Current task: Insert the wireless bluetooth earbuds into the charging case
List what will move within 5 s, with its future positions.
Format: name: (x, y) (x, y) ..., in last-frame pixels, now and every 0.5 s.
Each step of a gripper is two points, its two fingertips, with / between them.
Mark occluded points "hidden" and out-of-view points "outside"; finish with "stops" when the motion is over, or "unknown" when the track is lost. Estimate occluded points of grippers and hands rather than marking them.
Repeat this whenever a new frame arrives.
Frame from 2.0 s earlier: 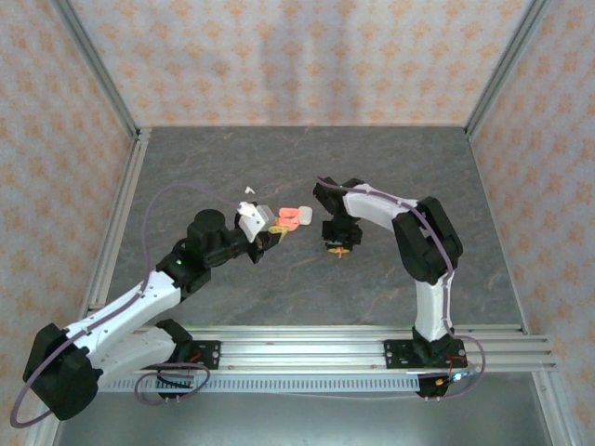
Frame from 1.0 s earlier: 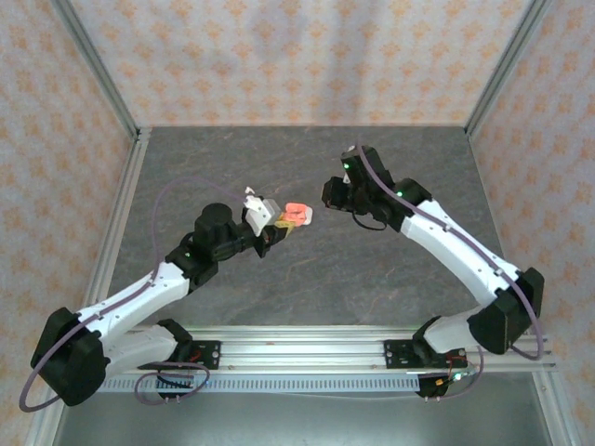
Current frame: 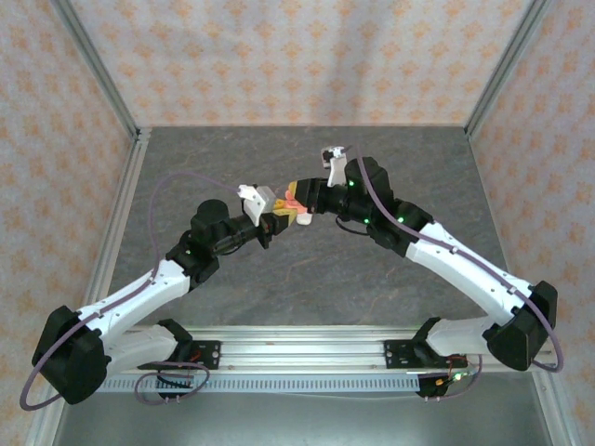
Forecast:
robot's right gripper: (294, 186)/(297, 186) (294, 189)/(297, 189) (291, 189)/(294, 189) (287, 190)/(290, 190) (288, 194)/(294, 193) (289, 196)/(299, 195) (294, 187)/(301, 187) (286, 198)/(287, 198) stops

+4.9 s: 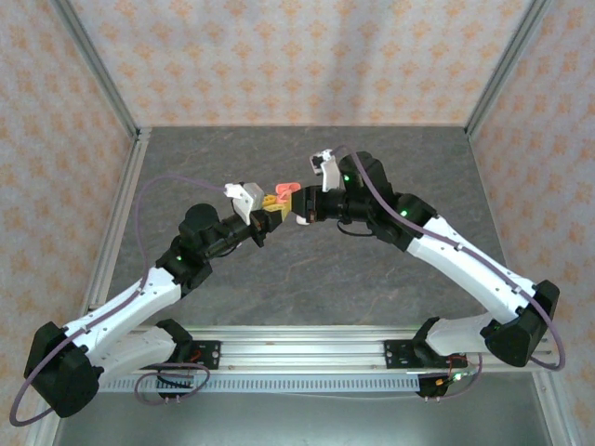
pink charging case: (287, 194) (287, 195) (288, 196) (290, 197) (290, 198) (290, 199) (291, 201) (295, 208) stops
pink earbud: (284, 195) (284, 196) (285, 197) (286, 198) (286, 199) (286, 199) (288, 202) (291, 208) (294, 213) (296, 211) (295, 208)
robot's left gripper: (283, 200)/(286, 204) (283, 201)/(286, 204) (285, 202)/(288, 205) (286, 203)/(289, 206) (286, 203)/(289, 207) (286, 204)/(289, 207) (286, 205)/(289, 208) (292, 212)/(294, 216) (295, 217)/(297, 221) (296, 215)/(298, 219) (295, 212)/(296, 216)
robot's right gripper: (289, 201)/(290, 200) (294, 187)/(301, 187) (292, 199)/(303, 200) (292, 193)/(302, 194) (290, 195)/(299, 196) (289, 199)/(294, 199) (291, 201)/(292, 200) (296, 204)/(296, 203) (297, 209)/(299, 207) (299, 214)/(305, 206) (307, 193)/(316, 187)

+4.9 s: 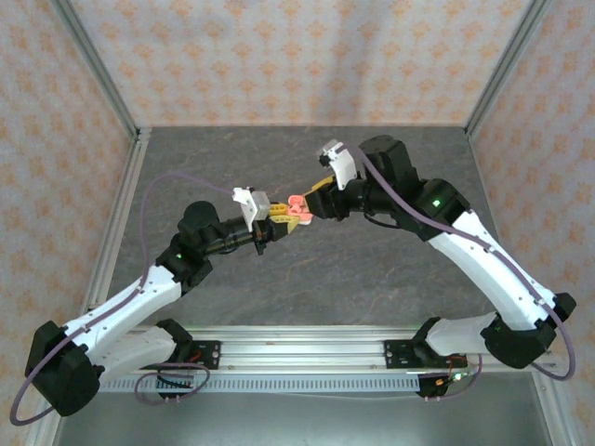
pink earbud: (296, 208) (295, 207) (294, 208) (293, 210) hidden (295, 209) (284, 205) (284, 205) (284, 206) (288, 208) hidden
robot's left gripper: (295, 212)/(296, 216) (293, 210)/(295, 214) (293, 211)/(295, 216) (293, 213)/(295, 217) (292, 213)/(294, 217) (293, 211)/(295, 216) (283, 207)/(285, 212) (279, 205)/(282, 210) (283, 207)/(285, 212) (284, 210)/(286, 214) (288, 209)/(290, 213)
robot's right gripper: (305, 198)/(313, 191) (305, 193)/(314, 190) (299, 208)/(303, 207) (300, 209)/(303, 207) (295, 211)/(299, 207) (309, 193)/(320, 186) (318, 190)/(327, 188) (313, 188)/(319, 187) (291, 202)/(299, 198) (290, 205)/(299, 200) (290, 208)/(299, 202)

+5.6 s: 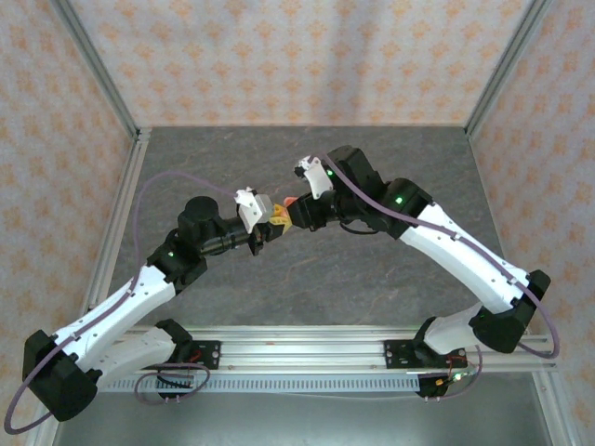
pink charging case: (294, 209) (295, 210) (296, 210) (286, 215) (284, 218) stops
robot's left gripper: (289, 213)/(291, 217) (289, 213)/(291, 217) (288, 213)/(291, 218) (279, 219)/(281, 223) (277, 224)/(279, 228) stops
robot's right gripper: (289, 212)/(294, 209) (297, 205)/(297, 205) (309, 200)/(309, 200) (331, 209)/(331, 209) (334, 244)/(336, 245) (336, 227)/(347, 232) (294, 205)/(309, 210) (290, 213)/(304, 217) (292, 211)/(306, 214) (289, 218)/(302, 221) (286, 221)/(295, 223)

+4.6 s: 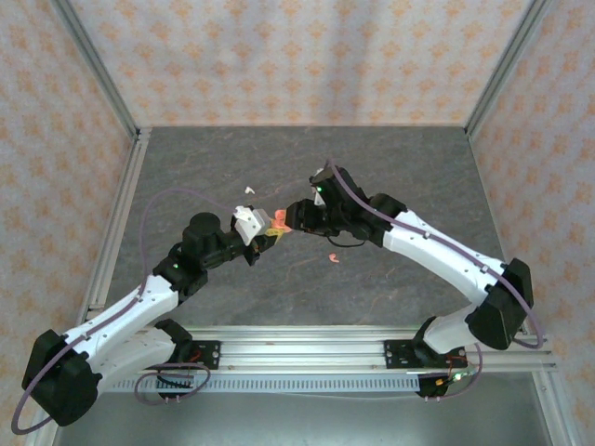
pink charging case: (284, 221) (283, 221) (283, 221) (286, 222) (288, 223) (288, 224) (286, 223) (287, 222) (288, 221) (283, 216) (277, 209)
robot's right gripper: (288, 219)/(301, 222) (287, 221)/(294, 222) (290, 219)/(295, 220) (292, 214)/(296, 214) (287, 215)/(291, 215) (285, 214)/(288, 214) (285, 216)/(289, 216) (280, 219)/(287, 219) (282, 213)/(298, 214) (287, 212)/(300, 214) (276, 210)/(289, 214)

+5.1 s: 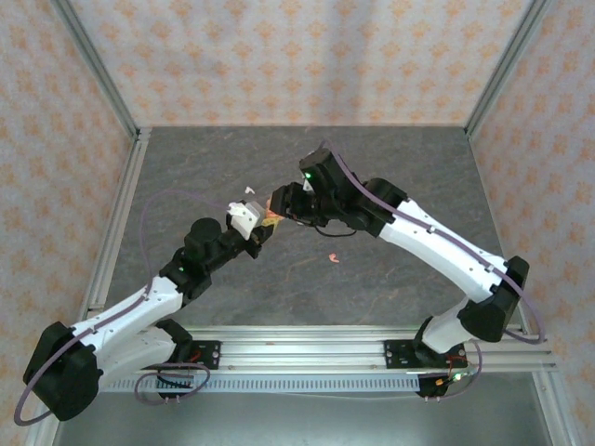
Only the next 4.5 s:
pink charging case: (276, 208) (275, 206) (275, 206) (275, 207) (276, 208) (276, 208) (275, 207) (274, 212) (273, 223) (276, 231)
robot's left gripper: (272, 214)/(275, 217) (273, 209)/(277, 212) (275, 210)/(278, 213) (274, 211)/(277, 214) (274, 211)/(278, 215) (273, 213)/(277, 216) (272, 212)/(276, 215) (268, 216)/(271, 219) (267, 229)/(270, 232) (270, 235)/(273, 238)
robot's right gripper: (273, 205)/(287, 210) (272, 200)/(288, 207) (269, 203)/(285, 210) (270, 205)/(285, 212) (272, 207)/(287, 213) (276, 210)/(292, 216) (278, 212)/(289, 215) (311, 198)/(322, 202) (322, 236)/(335, 237) (331, 225)/(343, 227)

